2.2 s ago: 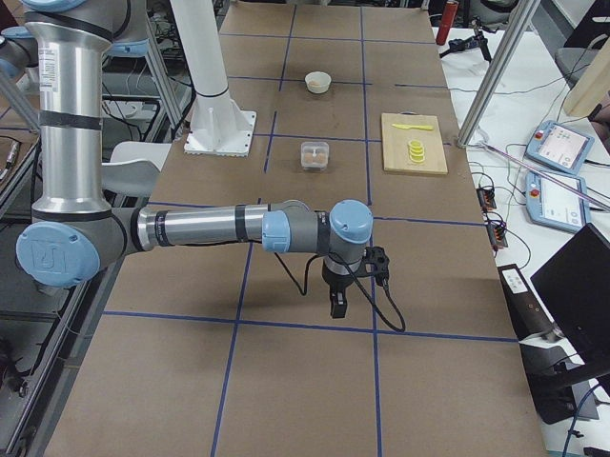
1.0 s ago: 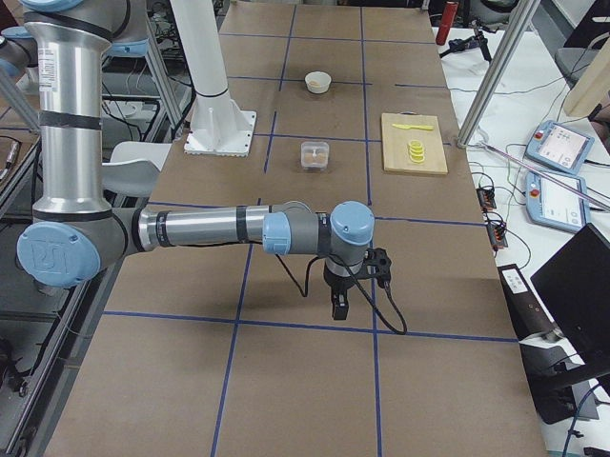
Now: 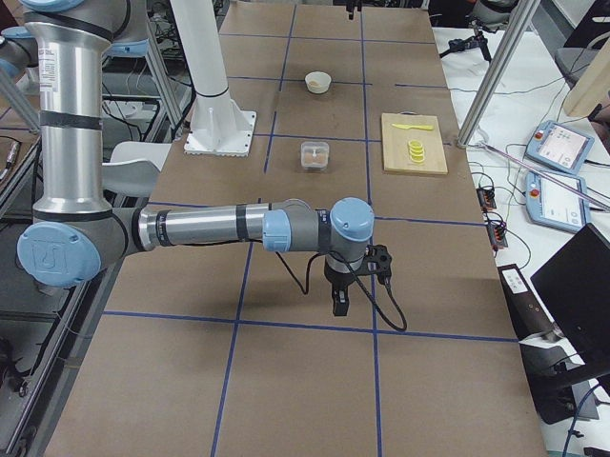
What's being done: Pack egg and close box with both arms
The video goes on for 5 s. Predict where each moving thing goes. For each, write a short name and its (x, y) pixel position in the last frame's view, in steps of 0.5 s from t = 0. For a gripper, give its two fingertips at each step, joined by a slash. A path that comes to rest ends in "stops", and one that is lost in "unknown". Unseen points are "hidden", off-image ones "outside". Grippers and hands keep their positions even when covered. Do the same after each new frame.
robot's left gripper: (359, 8)/(351, 16) (349, 36)/(338, 41) (340, 55)/(327, 59) (333, 63)/(322, 66) (328, 69)/(318, 71) (324, 74)/(314, 76) (323, 75)/(314, 77) (322, 77)/(313, 79) (322, 78)/(312, 80) stops

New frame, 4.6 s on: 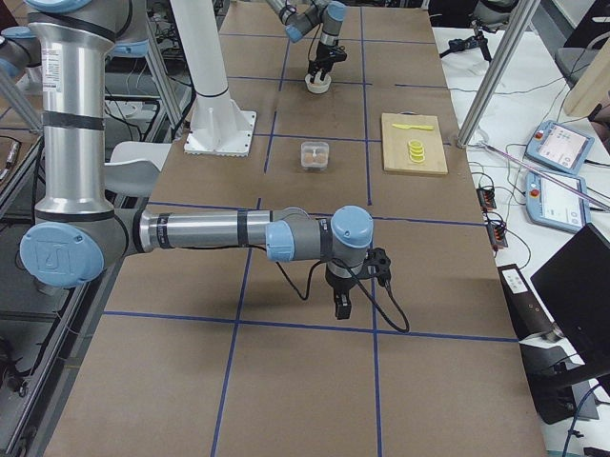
brown egg: (316, 83) (316, 83) (316, 83) (317, 83) (320, 79) (326, 71) (326, 91) (325, 111) (322, 129) (319, 136) (315, 142)
robot's left gripper: (320, 79)/(311, 81) (318, 81)/(309, 83) (318, 82)/(309, 83) (319, 83)/(310, 85) (317, 82)/(311, 84) (326, 70)/(319, 72) (339, 72)/(333, 74) (327, 105)/(322, 107) (321, 129)/(315, 132) (316, 142)/(309, 145) (315, 143)/(309, 147)

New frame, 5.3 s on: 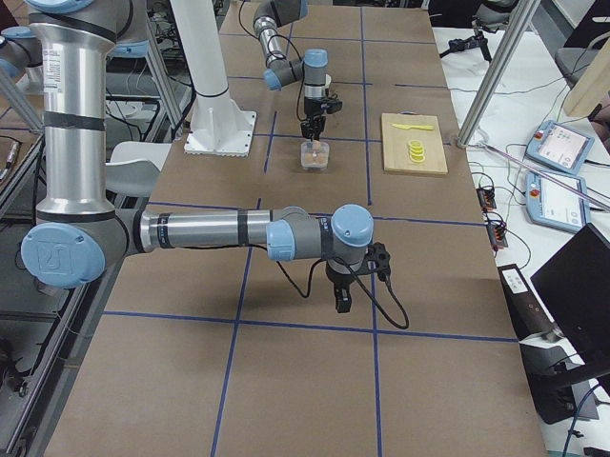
robot's left gripper: (315, 144)/(309, 147) (312, 145)/(305, 148) (312, 141)/(302, 146) (326, 115)/(316, 119) (351, 83)/(342, 86) (364, 64)/(355, 68) (365, 61)/(355, 66) (365, 61)/(356, 65) (370, 49)/(359, 54) (373, 22)/(362, 30) outside/(364, 4)
robot's right gripper: (335, 277)/(340, 308) (335, 277)/(340, 308) (335, 277)/(340, 308) (339, 263)/(343, 293) (345, 222)/(344, 243) (334, 188)/(333, 188) (329, 162)/(329, 162) (327, 141)/(327, 141) (344, 168)/(344, 168) (354, 212)/(355, 224) (353, 245)/(358, 274)

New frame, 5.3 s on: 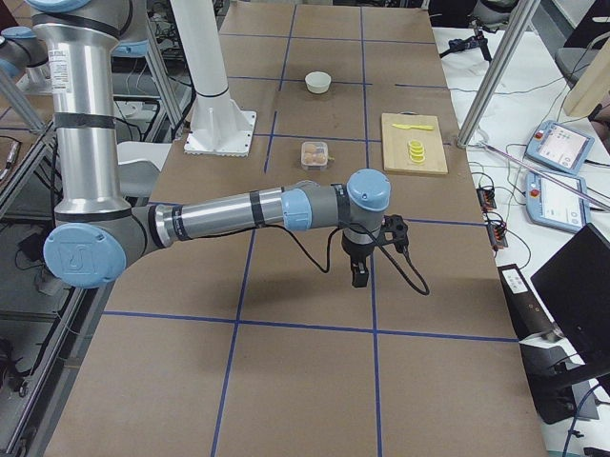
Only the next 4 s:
robot's right gripper: (350, 259)/(355, 289) (345, 269)/(350, 300) (346, 272)/(350, 303) (347, 269)/(351, 301) (347, 268)/(351, 300) (347, 267)/(352, 299) (349, 264)/(354, 295) stops

